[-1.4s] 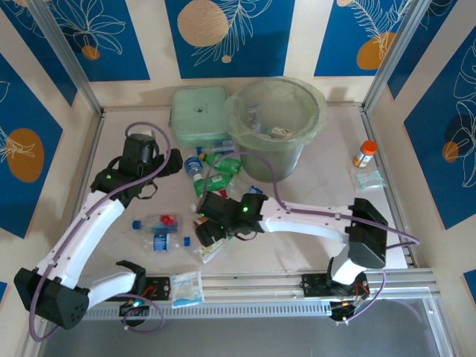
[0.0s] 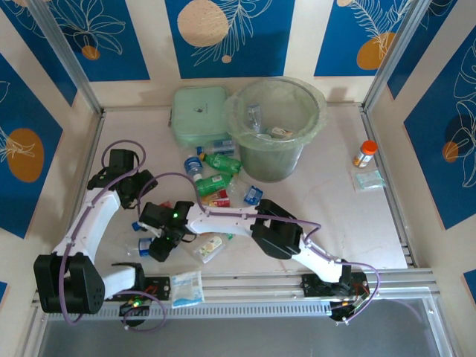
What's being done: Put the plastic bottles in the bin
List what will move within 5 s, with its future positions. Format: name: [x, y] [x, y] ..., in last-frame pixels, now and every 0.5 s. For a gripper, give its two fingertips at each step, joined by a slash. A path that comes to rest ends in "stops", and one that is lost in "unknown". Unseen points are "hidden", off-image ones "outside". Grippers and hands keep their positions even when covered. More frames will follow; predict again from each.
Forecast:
clear bottle with blue label and blue cap: [147, 247] [147, 242] [147, 236] [162, 219] [204, 164] [254, 113] [281, 106] [277, 128] hidden hidden hidden
robot's left gripper: [132, 197]/[150, 184] [133, 196]/[150, 183] [134, 195]/[151, 183] [128, 189]/[146, 176] [128, 185]/[147, 173] [153, 181]/[172, 173] [161, 180]/[181, 174] [164, 181]/[186, 175] [188, 186]/[212, 189] [207, 226]/[228, 241] [203, 241]/[222, 259]
robot's right gripper: [161, 253]/[172, 237] [165, 253]/[173, 241] [169, 250]/[173, 243] [175, 237]/[180, 231] [209, 198]/[216, 194] [265, 127]/[274, 128] [286, 118]/[294, 120] [283, 111]/[301, 116] [265, 149]/[284, 147] [281, 159]/[301, 159] [281, 158]/[301, 159]

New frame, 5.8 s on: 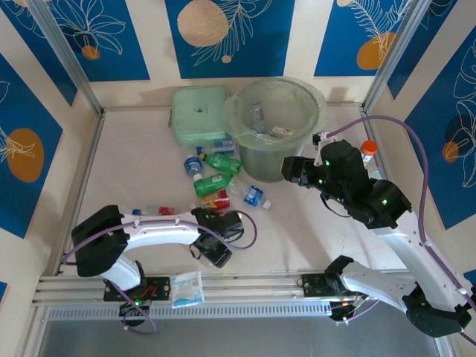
clear bottle with white label and green neck band: hidden hidden [225, 232] [248, 183] [267, 120] [266, 89] [274, 128] stops
robot's left gripper: [205, 246]/[220, 259] [207, 243]/[220, 255] [215, 234]/[227, 246] [233, 197]/[246, 210] [257, 121]/[273, 130] [255, 99]/[273, 106] [252, 98]/[277, 107] [204, 113]/[231, 120] [163, 167]/[188, 164] [168, 173]/[191, 169] [169, 173]/[192, 169]
robot's right gripper: [288, 161]/[307, 163] [290, 160]/[309, 162] [304, 159]/[322, 162] [317, 159]/[334, 164] [316, 163]/[332, 168] [313, 173]/[329, 178] [305, 178]/[321, 182] [260, 207]/[280, 201] [241, 205]/[260, 194] [239, 197]/[255, 185] [239, 197]/[254, 185]

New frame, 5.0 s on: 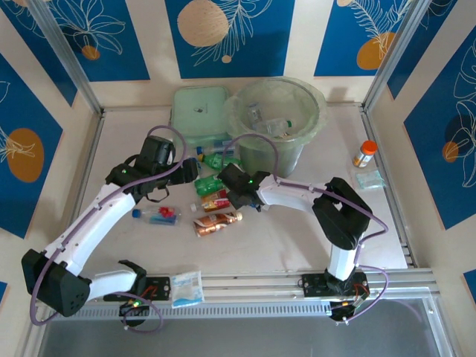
clear bottle with blue label and white cap: [248, 196] [248, 200] [247, 201] [246, 189] [280, 127] [288, 99] [287, 100] [286, 123] hidden hidden hidden
robot's left gripper: [169, 173]/[192, 169] [169, 173]/[192, 169] [169, 174]/[192, 170] [169, 174]/[192, 170] [172, 176]/[194, 172] [173, 178]/[195, 175] [174, 179]/[196, 176] [174, 180]/[196, 177] [175, 182]/[197, 180] [184, 200]/[208, 201] [181, 165]/[201, 159]
robot's right gripper: [239, 197]/[254, 185] [240, 209]/[256, 198] [245, 212]/[258, 204] [243, 209]/[258, 200] [272, 139]/[291, 137] [279, 106]/[296, 107] [281, 110]/[297, 111] [283, 112]/[304, 113] [280, 106]/[305, 106] [248, 165]/[269, 157] [236, 192]/[256, 184]

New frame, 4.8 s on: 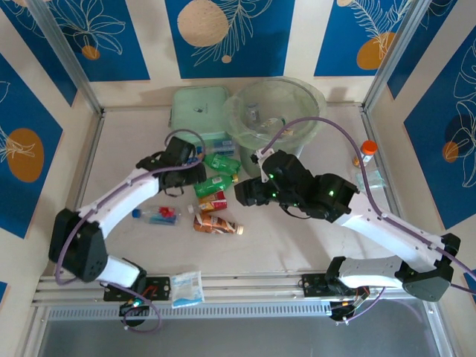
clear bottle with blue label and white cap: [193, 165] [193, 165] [192, 166] [190, 166] [186, 163] [173, 143] [206, 94] [238, 90] [263, 103] [275, 126] [279, 127]
robot's left gripper: [178, 179]/[199, 175] [181, 165]/[199, 159] [180, 165]/[197, 159] [181, 170]/[197, 163] [181, 173]/[195, 167] [169, 145]/[184, 139] [203, 101]/[220, 101] [246, 104]/[262, 105] [256, 95]/[273, 95] [251, 95]/[271, 93] [191, 109]/[213, 105]
robot's right gripper: [239, 187]/[259, 180] [235, 200]/[255, 193] [236, 200]/[255, 193] [235, 200]/[255, 194] [235, 200]/[255, 193] [251, 188]/[271, 183] [264, 186]/[284, 183] [266, 207]/[284, 205] [266, 212]/[284, 210] [266, 212]/[284, 211] [253, 220]/[274, 215]

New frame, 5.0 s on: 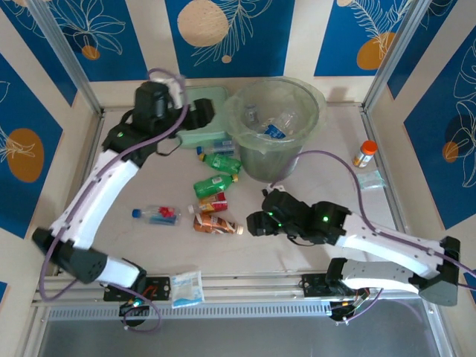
brown coffee bottle: [216, 225] [216, 225] [216, 225] [215, 225] [213, 225] [213, 226] [211, 221] [209, 216] [254, 119] [264, 93] hidden
robot's left gripper: [188, 110]/[211, 106] [154, 170]/[175, 160] [156, 174]/[177, 164] [158, 176]/[178, 167] stops
robot's right gripper: [253, 220]/[274, 215] [219, 235]/[238, 221] [221, 232]/[238, 219] [219, 233]/[233, 222] [220, 237]/[233, 226] [221, 240]/[232, 230] [223, 239]/[229, 233] [219, 230]/[226, 224] [249, 137]/[258, 137] [257, 111]/[266, 114] [254, 100]/[271, 108]

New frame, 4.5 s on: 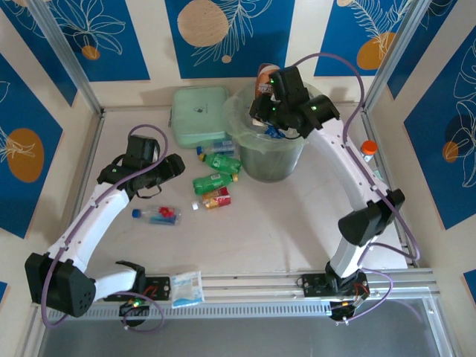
brown coffee bottle: [264, 93] hidden hidden [286, 117] stops
robot's left gripper: [161, 175]/[179, 165] [159, 177]/[180, 167] [142, 193]/[166, 180] [143, 220]/[163, 201] [146, 225]/[164, 204] [152, 223]/[166, 205] [154, 215]/[166, 201] [148, 203]/[166, 184] [148, 210]/[164, 193] [152, 212]/[166, 198] [156, 206]/[166, 196]
robot's right gripper: [257, 111]/[266, 114] [254, 100]/[271, 108] [232, 111]/[250, 112] [215, 181]/[234, 174] [213, 197]/[232, 188] [213, 198]/[232, 190] [213, 198]/[232, 190] [209, 199]/[228, 191] stops

